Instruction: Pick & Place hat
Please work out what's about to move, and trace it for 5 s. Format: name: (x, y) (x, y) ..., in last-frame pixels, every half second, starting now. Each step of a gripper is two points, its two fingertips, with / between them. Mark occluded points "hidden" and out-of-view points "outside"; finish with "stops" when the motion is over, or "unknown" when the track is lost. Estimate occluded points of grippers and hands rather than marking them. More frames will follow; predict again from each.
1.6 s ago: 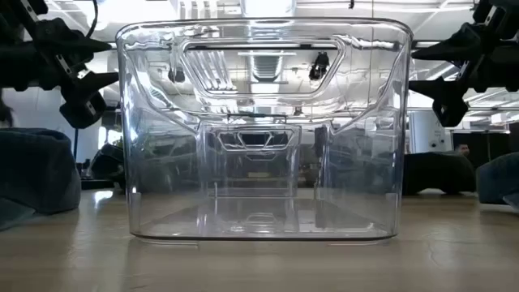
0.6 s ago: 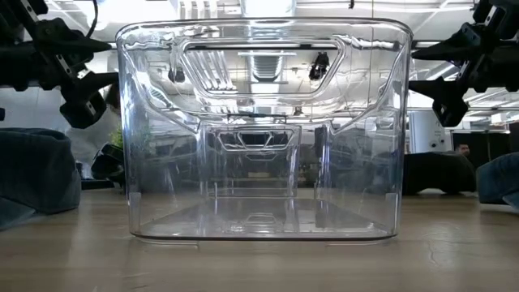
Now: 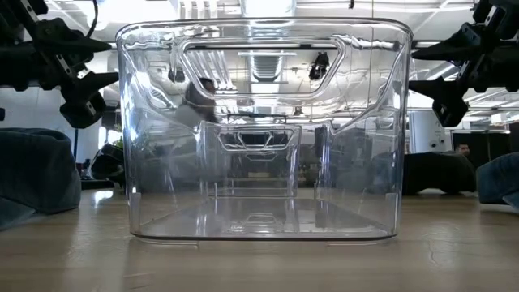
black fabric hat: (430, 173) (430, 173) (430, 173) (430, 173) (430, 173) (430, 173) (430, 173) (428, 173) (416, 164) (361, 109) (293, 75)
robot's right gripper: (410, 59)/(403, 84) (410, 56)/(403, 82) (394, 41)/(392, 66) (386, 89)/(402, 94) (384, 121)/(399, 120) (394, 153)/(398, 150) (398, 166)/(396, 165) (411, 175)/(409, 173) (400, 175)/(400, 175) (381, 133)/(381, 133) (283, 49)/(283, 50)

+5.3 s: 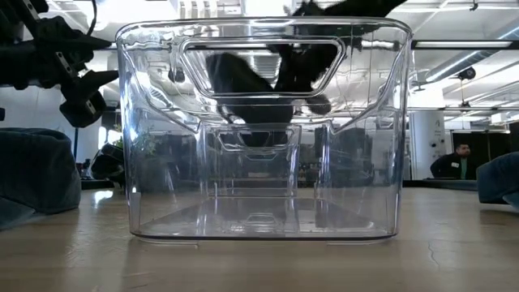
black fabric hat: (252, 101) (253, 154) (268, 157) stops
black fabric hat: (126, 165) (126, 165) (126, 165) (126, 165) (126, 165) (126, 165) (126, 165) (124, 167) (121, 170) (130, 156) (183, 75)
clear plastic bin: (255, 160) (255, 160) (274, 160) stops
robot's left gripper: (123, 68)/(112, 42) (125, 69)/(122, 42) (137, 81)/(136, 60) (133, 92)/(138, 75) (160, 69)/(169, 54) (127, 104)/(122, 105) (122, 127)/(112, 128) (120, 142)/(107, 142) (107, 163)/(93, 164) (100, 169)/(98, 169) (177, 58)/(177, 58)
robot's right gripper: (269, 104)/(269, 104) (268, 164)/(269, 164) (277, 141)/(288, 147) (295, 94)/(306, 102) (314, 92)/(322, 98) (316, 94)/(321, 99) (316, 90)/(318, 95) (318, 90)/(321, 95) (319, 91)/(322, 96) (319, 90)/(323, 96) (333, 60)/(340, 69)

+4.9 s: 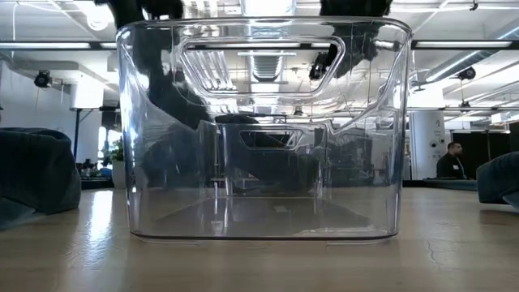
black fabric hat: (169, 91) (241, 12) (256, 46) (271, 80) (278, 104) (271, 110) (263, 117) (260, 128) stops
robot's left gripper: (166, 91)/(166, 91) outside outside (266, 62)/(266, 61) (257, 101)/(258, 100) (253, 88)/(254, 87) (213, 53)/(215, 45) (240, 43)/(243, 33) (256, 71)/(259, 62) (260, 40)/(262, 29) (261, 21)/(263, 6)
robot's right gripper: (328, 66)/(333, 74) (336, 47)/(343, 60) (350, 43)/(357, 57) (349, 55)/(356, 69) (301, 56)/(308, 72) (282, 115)/(293, 127) (283, 128)/(294, 138) (289, 89)/(297, 102) (448, 66)/(440, 84) outside outside

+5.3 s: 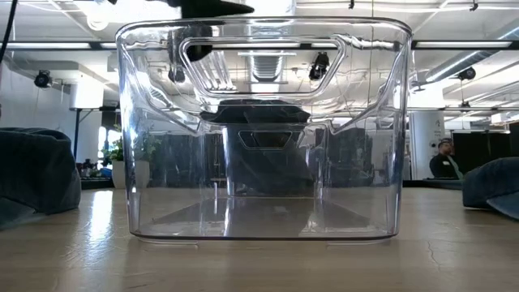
dark blue plush slipper: (503, 187) (483, 156) (369, 2) (296, 49) (267, 108) (269, 124) (278, 129) (288, 134) stops
dark blue plush slipper: (28, 176) (28, 176) (28, 176) (28, 176) (28, 176) (28, 176) (28, 176) (28, 176) (23, 175) (17, 174) (16, 155)
clear plastic bin: (264, 131) (264, 131) (264, 131) (276, 131) (291, 130) (298, 130) (304, 131) (310, 131) stops
robot's left gripper: outside outside (60, 43)/(52, 27) outside outside outside (22, 78)/(7, 64) (40, 92)/(31, 89) (103, 121)/(70, 123) (71, 126)/(28, 122) (57, 153)/(9, 149)
robot's right gripper: outside outside outside outside (226, 69)/(230, 75) (251, 7)/(270, 54) (298, 46)/(309, 83) (358, 66)/(360, 92) (416, 53)/(401, 84) (421, 53)/(405, 84) (426, 62)/(410, 91)

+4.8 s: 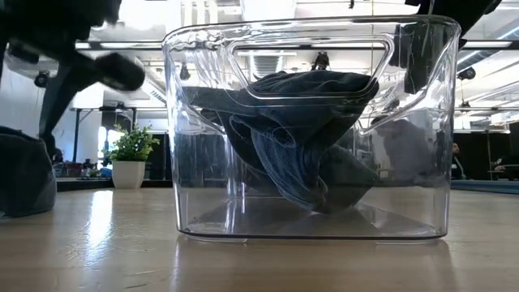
dark blue plush slipper: (289, 135) (289, 135) (289, 135) (289, 135) (290, 142) (308, 150) (334, 152) (272, 153) (186, 157) (178, 160) (209, 165)
dark blue plush slipper: (13, 174) (22, 128) (31, 82) (116, 25) (219, 22) (258, 60) (261, 85) (234, 85) (198, 72) (187, 74) (192, 84)
clear plastic bin: (311, 131) (311, 131) (311, 131) (311, 131) (311, 131) (314, 130) (312, 127) (241, 131) (173, 135) (167, 135) (191, 131)
robot's left gripper: (52, 120)/outside (55, 175)/(10, 174) (45, 115)/(44, 115) outside outside outside (290, 8)/(290, 8) outside outside (258, 32)/(258, 32) (259, 32)/(259, 30)
robot's right gripper: (426, 60)/(409, 90) (428, 67)/(411, 94) (411, 49)/(400, 75) (398, 34)/(394, 57) (409, 29)/(404, 53) outside/(374, 25) (324, 85)/(331, 104) (286, 74)/(297, 95) (271, 77)/(281, 97) (271, 120)/(283, 137) (299, 113)/(306, 127)

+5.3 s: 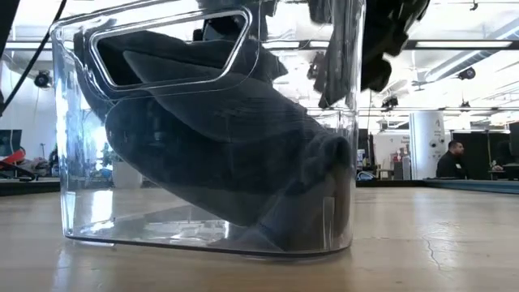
dark blue plush slipper: (199, 91) (193, 116) stops
robot's left gripper: (258, 40)/(265, 22) (250, 4)/outside outside outside (170, 2)/outside outside (149, 3)/outside (137, 74)/(130, 56) (125, 63)/(115, 43) (125, 62)/(115, 42) (124, 66)/(113, 52)
robot's right gripper: (319, 94)/(323, 109) (315, 68)/(318, 85) (363, 43)/(362, 61) (424, 32)/(420, 57) outside/(400, 26) (410, 65)/(401, 85) (415, 88)/(407, 106) (404, 63)/(399, 83) (404, 63)/(400, 82) (402, 68)/(399, 86) (402, 68)/(399, 86)

